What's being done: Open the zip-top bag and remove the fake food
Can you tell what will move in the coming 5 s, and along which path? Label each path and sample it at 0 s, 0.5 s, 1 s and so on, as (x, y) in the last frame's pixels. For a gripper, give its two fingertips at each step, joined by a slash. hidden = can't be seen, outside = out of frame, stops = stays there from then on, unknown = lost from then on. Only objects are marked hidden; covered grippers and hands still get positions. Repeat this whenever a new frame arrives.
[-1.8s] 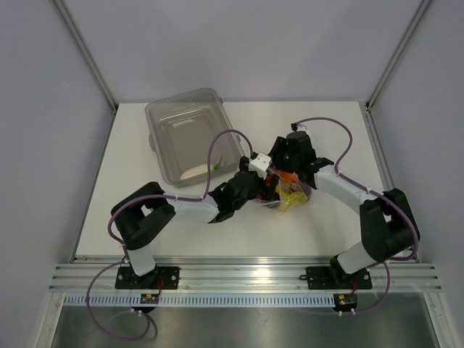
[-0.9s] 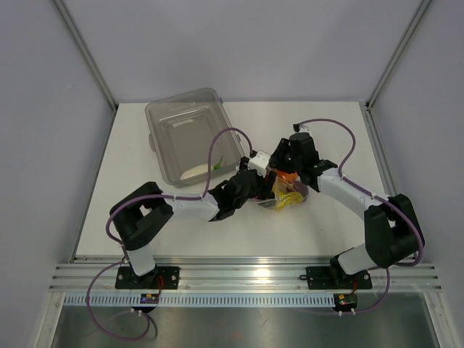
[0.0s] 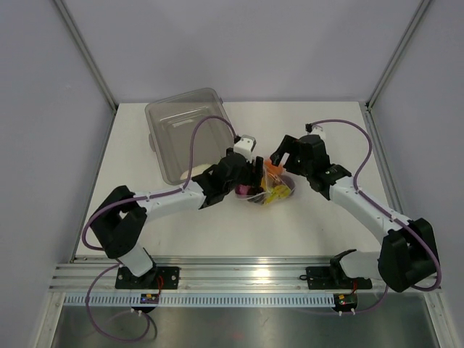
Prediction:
clear zip-top bag: (265, 183) (262, 178) (261, 176) (260, 174) (266, 176) (271, 177) (272, 175) (264, 177) (260, 179) (259, 177) (255, 176)
fake peach: hidden hidden hidden hidden hidden (264, 174) (264, 173) (258, 168) (254, 164) (251, 161) (247, 158)
fake orange: (273, 167) (268, 163) (267, 161) (267, 160) (266, 160) (267, 159) (266, 158) (263, 159) stops
yellow fake bananas: (275, 190) (271, 187) (270, 185) (268, 182) (271, 180) (273, 178) (271, 176) (264, 179) (261, 183) (259, 181) (255, 179)
purple fake onion: (244, 189) (241, 187) (241, 186) (241, 185) (251, 189) (261, 191) (262, 190) (252, 190) (245, 189) (244, 187) (241, 184)
dark round fake plum: (256, 195) (253, 192) (253, 191) (254, 189) (265, 189) (277, 190) (278, 192) (267, 195) (260, 197) (259, 195) (254, 194)
dark red fake apple: (286, 184) (282, 178) (279, 176) (277, 174) (280, 170) (283, 169) (282, 169) (274, 175) (270, 179) (271, 178) hidden
robot's left gripper: (245, 166)/(263, 172) (240, 165)/(258, 169) (242, 163)/(259, 166) (242, 163)/(259, 167) (246, 169)/(262, 173) (255, 176)/(269, 181) (255, 173)/(267, 178) (249, 163)/(261, 169) (244, 162)/(257, 167) (240, 160)/(253, 165) (237, 159)/(250, 162)
robot's right gripper: (272, 157)/(291, 164) (270, 160)/(288, 173) (265, 166)/(281, 182) (274, 176)/(274, 176) (284, 170)/(284, 170) (296, 170)/(296, 170) (299, 172)/(299, 172) (297, 175)/(297, 175) (293, 169)/(301, 175) (275, 162)/(290, 164) (251, 175)/(267, 169)

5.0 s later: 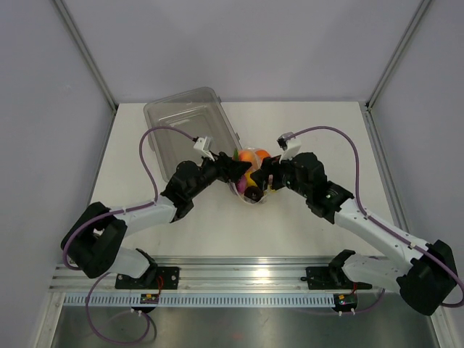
fake peach: (247, 158) (246, 157) (241, 153) (233, 153) (223, 155) (205, 140) (191, 131) (191, 126) (203, 135) (197, 118) (185, 109)
white radish with green leaves: hidden hidden hidden hidden hidden (188, 167) (188, 167) (188, 166) (188, 159) hidden (184, 144)
dark round fake plum: (254, 194) (255, 193) (255, 192) (253, 192) (254, 190) (258, 189) (262, 189) stops
robot's left gripper: (237, 159)/(250, 162) (237, 158)/(249, 161) (235, 153)/(244, 153) (228, 155)/(233, 153) (222, 160)/(224, 152) (204, 146)/(199, 135) (191, 135)/(185, 123) (177, 130)/(179, 111) (170, 145)/(179, 125) (191, 155)/(209, 142) (204, 162)/(223, 153)
robot's right gripper: (252, 175)/(267, 169) (265, 170)/(265, 170) (267, 169)/(267, 169) (273, 169)/(273, 169) (272, 166)/(272, 166) (273, 166)/(273, 166) (273, 165)/(273, 165) (274, 166)/(274, 166) (274, 166)/(274, 166) (274, 167)/(274, 167) (269, 168)/(269, 168)

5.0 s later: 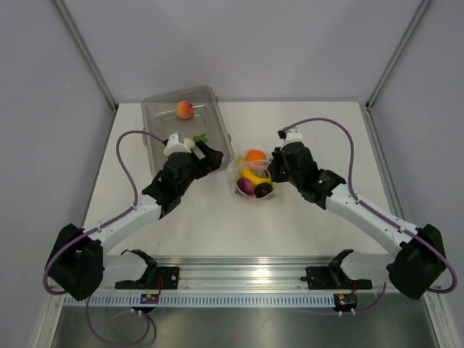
clear zip-top bag: (256, 175) (255, 176) (254, 177) (254, 178) (257, 180) (258, 184) (264, 183) (269, 182) stops
yellow fake bananas: (254, 175) (254, 176) (254, 177) (254, 178) (254, 180) (254, 185) (261, 184) (267, 184) (272, 182) stops
purple fake onion: (246, 186) (244, 186) (244, 188) (244, 189) (247, 191) (251, 197) (260, 198) (268, 197) (273, 197) stops
dark round fake plum: (263, 190) (262, 191) (262, 192) (262, 192) (265, 194) (268, 194) (276, 192) (284, 190) (288, 189) stops
robot's left gripper: (203, 162)/(221, 153) (225, 151)/(242, 157) (235, 156)/(247, 163) (248, 159)/(255, 164) (252, 160)/(252, 160) (248, 163)/(250, 164) (237, 159)/(249, 167) (239, 174)/(252, 190) (245, 180)/(255, 196) (253, 184)/(259, 200) (256, 186)/(256, 187)
robot's right gripper: (269, 168)/(269, 168) (267, 170)/(267, 170) (266, 170)/(266, 170) (265, 171)/(265, 171) (266, 170)/(266, 170) (272, 167)/(272, 167) (282, 165)/(282, 165) (288, 165)/(288, 165) (293, 163)/(293, 163) stops

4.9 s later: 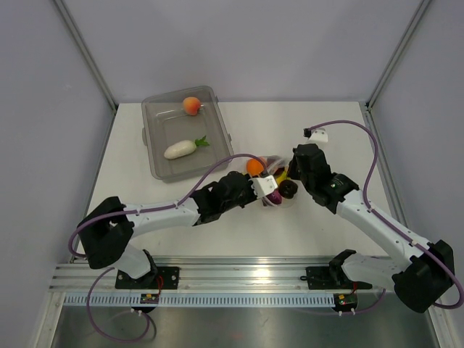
clear zip-top bag: (272, 181) (269, 180) (267, 180) (264, 181) (263, 185) (262, 185) (262, 185) (262, 185) (270, 185) (286, 184) (296, 183)
fake orange: (255, 167) (252, 165) (250, 166) (248, 168) (246, 169) (247, 169) (247, 169) (247, 169) (256, 168) (267, 167) hidden
yellow fake bananas: (273, 181) (269, 181) (266, 182) (262, 185) (259, 187) (258, 187) (258, 186) (259, 186) (266, 185) (282, 184) (297, 184)
purple fake onion: (273, 196) (267, 192) (262, 190) (259, 194) (255, 200) (255, 199) (255, 200) (256, 200) (267, 199) (284, 194) (287, 183)
dark round fake plum: (288, 189) (285, 189) (283, 190) (280, 193) (275, 197) (274, 199) (275, 199) (275, 199) (285, 197) (299, 195) (296, 194)
dark red fake apple: (275, 166) (272, 169) (269, 171) (266, 173) (264, 170) (264, 169) (265, 169) (266, 169) (275, 168) (286, 167) hidden
robot's left gripper: (255, 186)/(256, 187) (254, 183)/(255, 184) (251, 179)/(252, 180) (249, 182)/(249, 183) (242, 176)/(242, 176) (239, 172)/(244, 177) (240, 173)/(245, 178) (233, 166)/(243, 175) stops
robot's right gripper: (292, 163)/(292, 163) (291, 163)/(291, 163) (292, 162)/(292, 162) (276, 163)/(296, 162) (266, 170)/(286, 163) (261, 174)/(278, 164) (261, 177)/(273, 170) (270, 171)/(271, 170) (281, 164)/(281, 164) (315, 162)/(315, 162) (312, 164)/(312, 164)

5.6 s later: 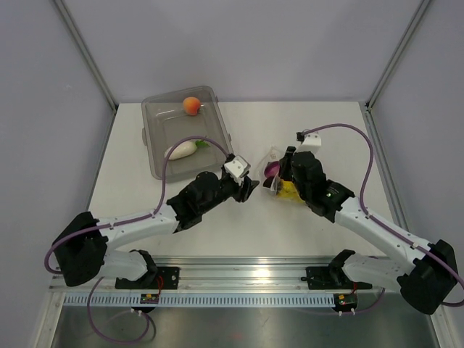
purple fake onion: (273, 170) (273, 170) (273, 170) (274, 170) (274, 170) (274, 170) (272, 172) (270, 174) (268, 175) stops
dark round fake plum: (270, 183) (270, 184) (270, 184) (269, 184) (269, 184) (268, 185) (267, 187) (266, 189) (262, 188) (255, 182) (248, 176)
robot's left gripper: (250, 173)/(259, 181) (248, 169)/(257, 177) (259, 164)/(267, 171) (266, 168)/(274, 174) (264, 173)/(277, 181) (263, 181)/(278, 187) (261, 186)/(277, 191) (259, 188)/(276, 193) (260, 191)/(274, 195) (258, 185)/(272, 189) (242, 177)/(256, 178)
robot's right gripper: (281, 161)/(286, 161) (289, 159)/(301, 161) (301, 158)/(317, 165) (314, 158)/(329, 172) (313, 164)/(326, 179) (309, 165)/(321, 181) (305, 165)/(317, 181) stops

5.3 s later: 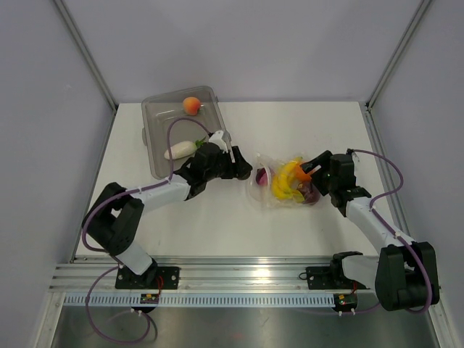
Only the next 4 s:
dark round fake plum: (244, 172) (218, 156) (212, 154) (216, 159) (215, 160) hidden hidden (215, 161) (215, 161)
robot's left gripper: (237, 168)/(251, 167) (213, 148)/(225, 143) (188, 149)/(203, 139) (178, 156)/(196, 143) (193, 157)/(212, 148) (225, 153)/(247, 153) (232, 174)/(254, 178) (249, 182)/(267, 192) (253, 171)/(271, 184)

